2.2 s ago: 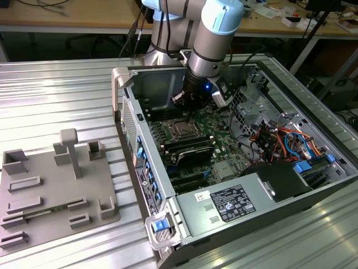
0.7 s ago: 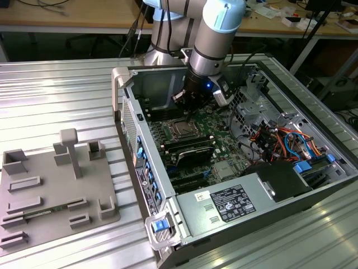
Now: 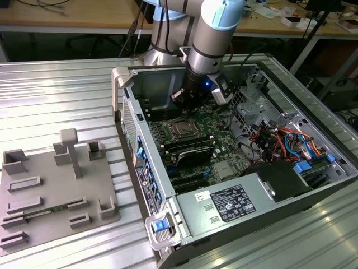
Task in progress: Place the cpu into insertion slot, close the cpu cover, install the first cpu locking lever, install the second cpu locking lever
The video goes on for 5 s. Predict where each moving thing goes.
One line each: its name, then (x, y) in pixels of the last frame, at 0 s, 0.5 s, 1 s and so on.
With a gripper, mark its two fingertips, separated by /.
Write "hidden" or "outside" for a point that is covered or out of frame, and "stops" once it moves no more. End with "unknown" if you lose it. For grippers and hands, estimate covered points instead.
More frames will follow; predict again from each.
gripper: (187, 114)/(187, 114) (185, 114)/(184, 114) (182, 114)/(181, 114) (180, 114)/(180, 114) (180, 114)/(180, 114) (181, 113)/(181, 113) (184, 113)/(184, 113) (185, 112)/(185, 112) stops

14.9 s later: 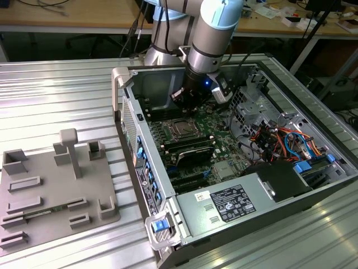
gripper: (187, 113)/(187, 114) (188, 114)/(188, 114) (188, 114)/(188, 114) (188, 114)/(188, 114) (188, 115)/(188, 115) (189, 117)/(189, 117) (193, 118)/(193, 118) (196, 118)/(196, 118) (197, 120)/(197, 120) (199, 121)/(199, 121) (200, 119)/(200, 119)

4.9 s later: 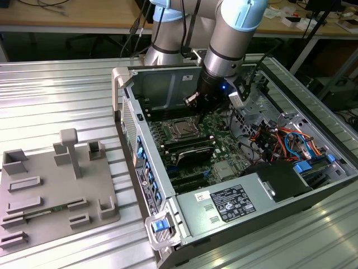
gripper: (200, 119)/(200, 119) (201, 121)/(201, 121) (203, 123)/(203, 123) (204, 125)/(204, 125) (205, 127)/(205, 127) (203, 128)/(203, 128) (200, 130)/(200, 130) (197, 131)/(197, 131) (193, 132)/(193, 132) stops

